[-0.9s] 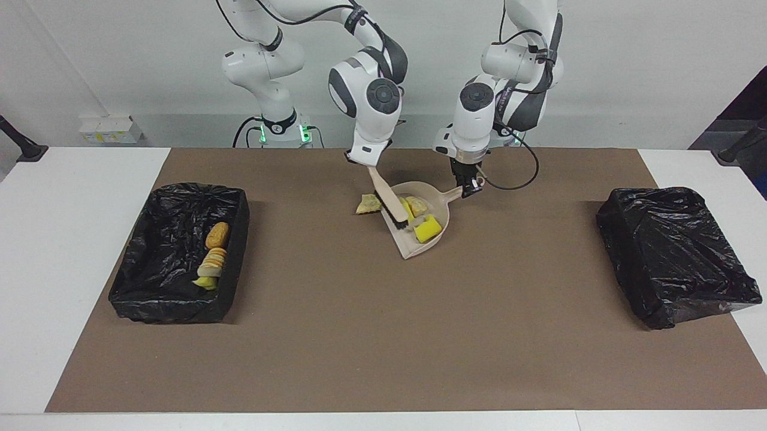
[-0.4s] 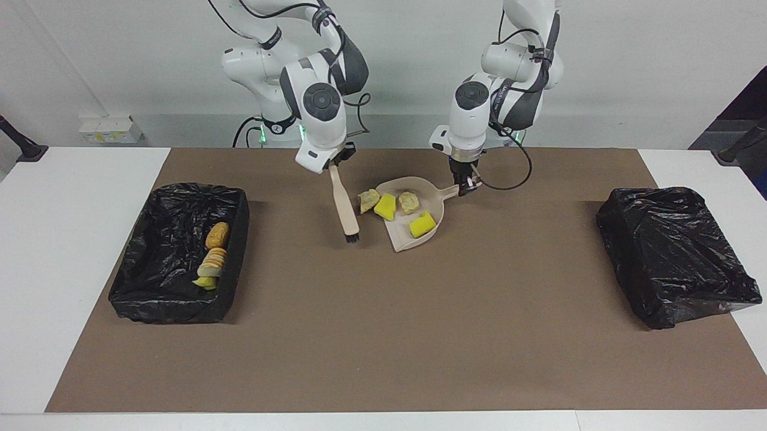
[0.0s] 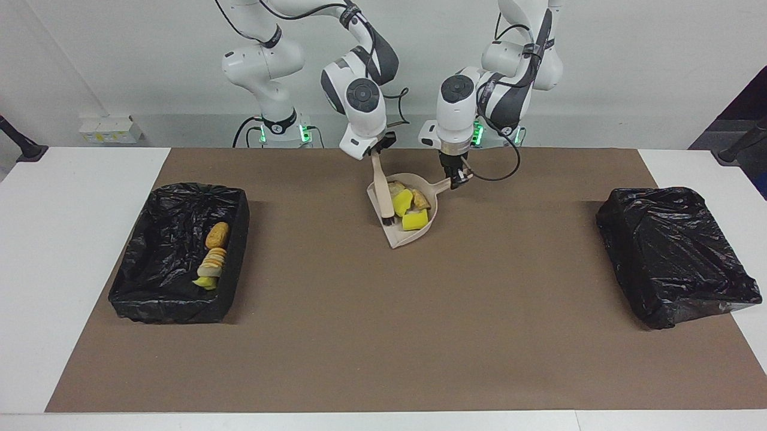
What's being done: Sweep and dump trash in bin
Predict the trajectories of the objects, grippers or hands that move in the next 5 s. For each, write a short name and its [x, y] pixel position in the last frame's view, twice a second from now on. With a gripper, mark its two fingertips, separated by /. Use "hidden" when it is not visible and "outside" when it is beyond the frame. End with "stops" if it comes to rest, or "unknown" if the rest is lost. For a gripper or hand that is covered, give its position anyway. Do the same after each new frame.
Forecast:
beige hand brush with black bristles: [382, 189] [385, 188] [373, 191] [393, 184] [412, 180] [424, 177] stops
beige dustpan: [405, 207] [411, 212] [432, 230] [477, 242] [571, 234] [647, 225] [700, 229] [716, 223] [729, 208] [717, 202] [665, 220]
yellow sponge chunk: [403, 202] [405, 208] [420, 226] [464, 239] [556, 232] [629, 222] [663, 230] [654, 239] [648, 239] stops
yellow rectangular sponge piece: [415, 220] [418, 226] [439, 247] [484, 264] [581, 257] [657, 248] [702, 251] [690, 259] [680, 257] stops
tan wedge-shaped food scrap: [394, 190] [399, 195] [414, 211] [458, 220] [547, 211] [619, 201] [662, 209] [660, 215] [659, 218] [660, 219] hidden
tan ridged food scrap: [419, 200] [424, 206] [443, 224] [488, 238] [581, 231] [656, 222] [693, 226] [677, 236] [669, 237] [669, 237] hidden
robot's left gripper: [448, 181]/[453, 188] [463, 194]/[467, 202] [500, 220]/[505, 228] [575, 225]/[581, 235] [659, 221]/[666, 232] [743, 196]/[751, 207] outside outside outside [728, 178]/[739, 187] [640, 215]/[652, 223]
robot's right gripper: [372, 152]/[379, 151] [369, 151]/[378, 150] [368, 151]/[377, 149] [415, 146]/[422, 145] [418, 148]/[427, 148] [402, 160]/[430, 159] [344, 182]/[374, 189] [267, 173]/[302, 181] [234, 148]/[273, 156] [222, 143]/[263, 151] [220, 141]/[261, 149]

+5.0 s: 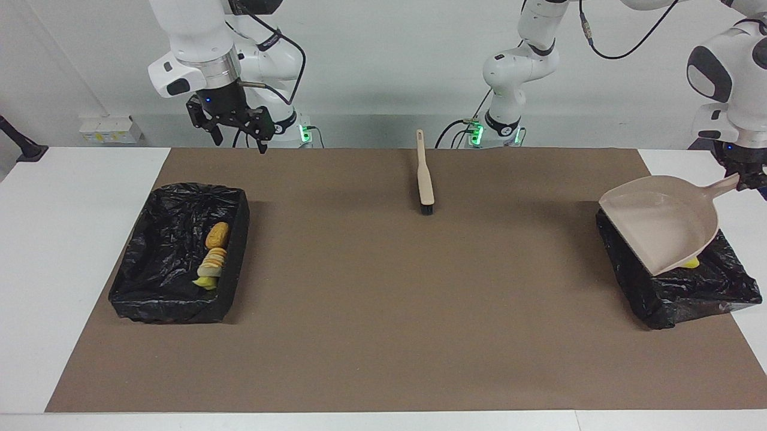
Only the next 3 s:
beige dustpan: [664, 220] [575, 268] [486, 302] [448, 296] [444, 291] stops
robot's left gripper: [639, 216]/[651, 223] [551, 235]/[563, 239] [470, 244]/[482, 246] [437, 239]/[448, 240] [444, 240]/[475, 239] [533, 239]/[569, 238] [569, 189]/[609, 190]

